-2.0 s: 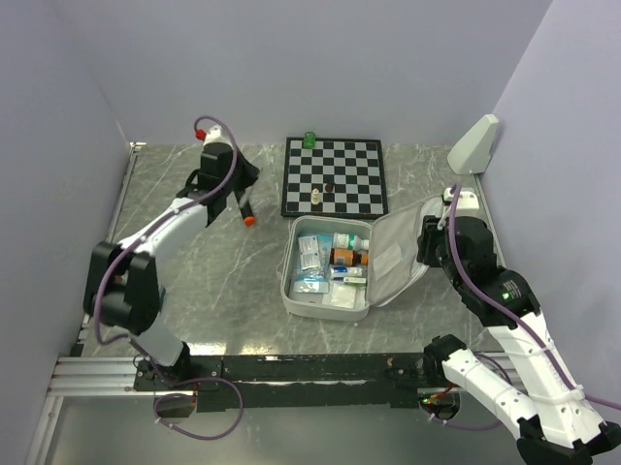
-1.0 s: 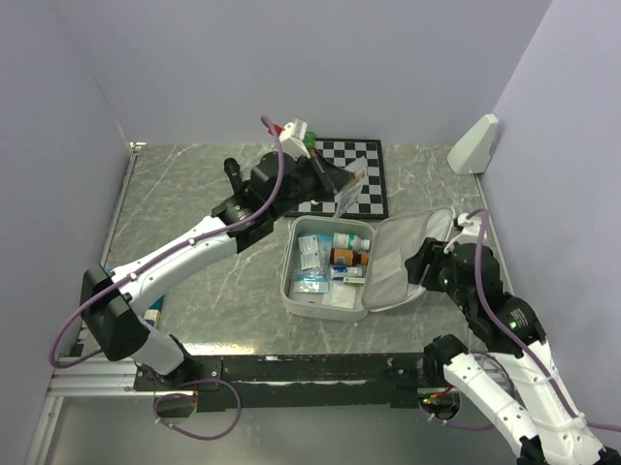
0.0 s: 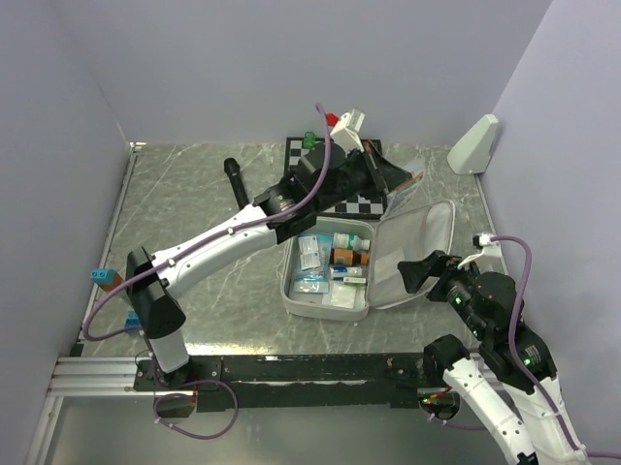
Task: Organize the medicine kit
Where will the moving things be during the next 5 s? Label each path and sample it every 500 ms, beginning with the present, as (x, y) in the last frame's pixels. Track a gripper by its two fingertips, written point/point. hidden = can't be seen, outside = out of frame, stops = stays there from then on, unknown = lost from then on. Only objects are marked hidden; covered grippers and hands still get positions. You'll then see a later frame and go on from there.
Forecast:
clear bag of bandages: (406, 186) (417, 199) (428, 211) (426, 215) (425, 217) (426, 219) (427, 220) (428, 223) (430, 228) (431, 219) (431, 208)
robot's left gripper: (411, 177)/(411, 177) (433, 196)/(433, 196) (437, 200)/(437, 200) (435, 208)/(435, 208) (440, 210)/(440, 210) (447, 209)/(447, 209) (443, 213)/(443, 213) (447, 222)/(447, 222) (449, 229)/(449, 229) (448, 222)/(448, 222) (434, 202)/(434, 202)

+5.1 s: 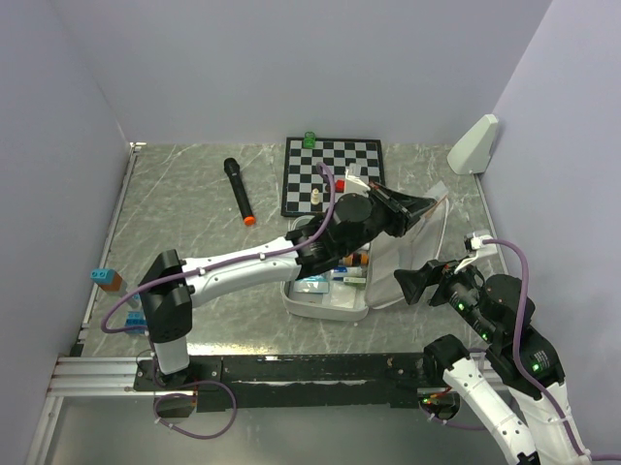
grey medicine kit case: (360, 261) (360, 261) (360, 261) (362, 261) (362, 263) (364, 270) (365, 272) (365, 272) (365, 272) (363, 272) (341, 267)
clear bag of bandages: (431, 206) (424, 224) (426, 224) (430, 223) (432, 222) (434, 220) (391, 224) (331, 222) (291, 231) (273, 237) (269, 242)
white gauze packet: (386, 264) (386, 264) (387, 264) (389, 264) (391, 266) (405, 279) (412, 283) (415, 284) (415, 284) (411, 282) (386, 277)
robot's left gripper: (434, 202)/(434, 202) (428, 219)/(428, 219) (438, 210)/(438, 210) (443, 217)/(443, 217) (443, 216)/(443, 216) (441, 214)/(441, 214) (410, 222)/(410, 222) (326, 203)/(326, 203) (279, 219)/(279, 219) (263, 221)/(263, 221) (264, 224)/(264, 224)
robot's right gripper: (396, 269)/(426, 262) (396, 269)/(426, 262) (398, 269)/(429, 263) (410, 261)/(443, 261) (416, 247)/(450, 249) (417, 239)/(447, 241) (425, 244)/(457, 253) (419, 259)/(447, 275) (440, 269)/(455, 287) (431, 269)/(446, 286) (401, 259)/(418, 272)

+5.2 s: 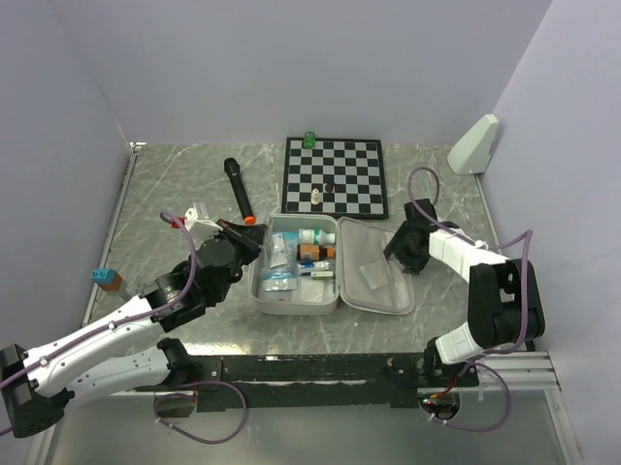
grey medicine kit case: (331, 265) (318, 264) (309, 264) (306, 265) (305, 265) (304, 264) (304, 264) (306, 262) (310, 260) (309, 257) (306, 255)
clear bag of bandages: (269, 244) (263, 244) (252, 242) (240, 245) (232, 247) (230, 247) (228, 247) (230, 249) (233, 251) (237, 250) (240, 248)
white gauze packet: (375, 275) (362, 276) (354, 277) (356, 281) (359, 283) (364, 281) (369, 278) (384, 260) (402, 238) (406, 236) (408, 237)
robot's left gripper: (264, 225)/(264, 225) (264, 228)/(264, 228) (250, 230)/(250, 230) (239, 236)/(239, 236) (231, 237)/(231, 237) (226, 238)/(226, 238) (227, 240)/(227, 240) (231, 242)/(231, 242) (233, 242)/(233, 242) (235, 240)/(235, 240) (239, 238)/(239, 238)
robot's right gripper: (387, 258)/(404, 269) (357, 255)/(376, 266) (359, 262)/(383, 277) (342, 297)/(363, 315) (346, 309)/(369, 328) (348, 311)/(368, 327) (351, 300)/(369, 316) (369, 290)/(387, 304) (371, 271)/(386, 286) (373, 254)/(389, 263) (371, 249)/(389, 258)

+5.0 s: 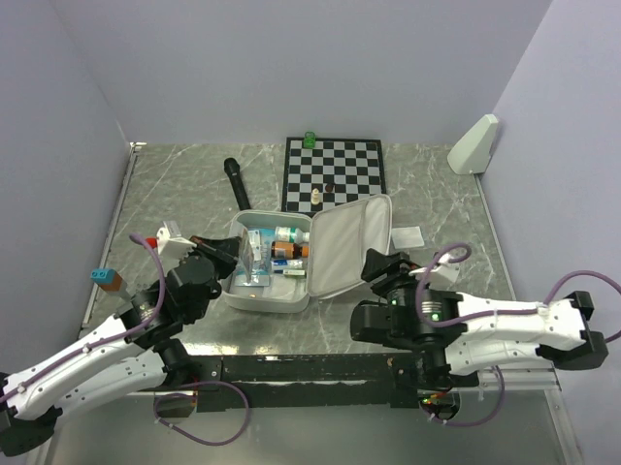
grey medicine kit case: (307, 255) (299, 253) (290, 250) stops
clear bag of bandages: (240, 248) (243, 245) (247, 243) (274, 212) (305, 194) (329, 190) (336, 194) (339, 196) (336, 207) (334, 217) hidden
robot's left gripper: (239, 238)/(239, 238) (238, 238)/(238, 238) (242, 233)/(242, 233) (272, 197)/(272, 197) (306, 185)/(306, 185) (330, 180)/(330, 180) (339, 185)/(339, 185) (343, 186)/(343, 186) (336, 191)/(336, 191) (321, 208)/(348, 193) (289, 212)/(319, 203)
robot's right gripper: (371, 249)/(389, 258) (348, 247)/(364, 254) (346, 220)/(355, 224) (344, 218)/(346, 218) (341, 225)/(342, 226) (342, 233)/(343, 234) (345, 237)/(346, 238) (344, 238)/(346, 239) stops

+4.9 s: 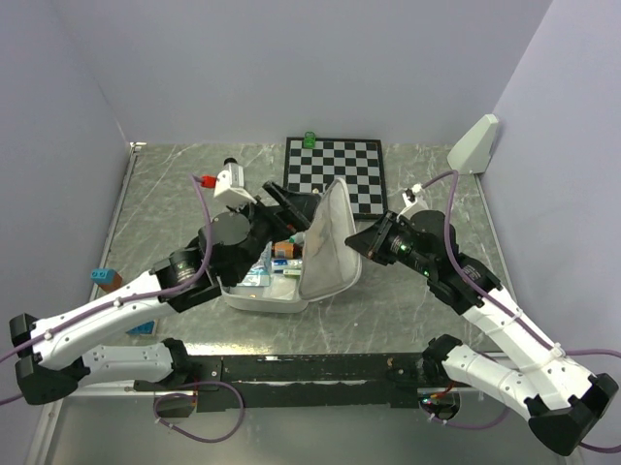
grey medicine kit case: (290, 252) (289, 253) (287, 253) (282, 252) (275, 252) (273, 252) stops
robot's left gripper: (291, 206)/(319, 195) (318, 202)/(353, 201) (316, 203)/(335, 203) (327, 200)/(327, 200) (308, 199)/(308, 199) (311, 201)/(311, 201) (309, 202)/(309, 202) stops
robot's right gripper: (346, 242)/(347, 243) (339, 241)/(341, 241) (336, 240)/(338, 240) (334, 243)/(352, 243) (395, 218)/(415, 230) (389, 236)/(409, 246) (395, 236)/(410, 243) (405, 241)/(405, 241) (396, 221)/(417, 236) (385, 245)/(400, 258) (395, 254)/(395, 254)

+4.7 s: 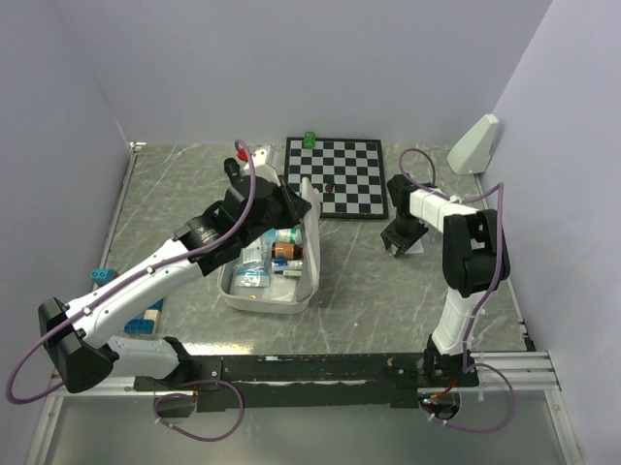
grey medicine kit case: (271, 253) (270, 255) (272, 255) (274, 254) (275, 252) (274, 252) (273, 252) (273, 252) (275, 251) (279, 250) (286, 250)
white gauze packet: (407, 243) (406, 245) (385, 244) (344, 251) (315, 306) (299, 322) (284, 333) (274, 341) stops
robot's left gripper: (309, 205)/(309, 205) (306, 208)/(306, 208) (312, 207)/(312, 207) (315, 202)/(315, 202) (312, 193)/(312, 193) (305, 190)/(305, 190) (302, 190)/(302, 190) (304, 191)/(304, 191) (314, 187)/(314, 187) (325, 190)/(326, 190) (277, 199)/(310, 192)
robot's right gripper: (389, 249)/(398, 256) (392, 257)/(392, 257) (374, 260)/(374, 260) (338, 274)/(338, 274) (317, 331)/(317, 331) (295, 344)/(295, 344) (287, 342)/(302, 319) (319, 267)/(354, 255) (321, 253)/(355, 242) (324, 243)/(340, 240) (329, 245)/(349, 241)

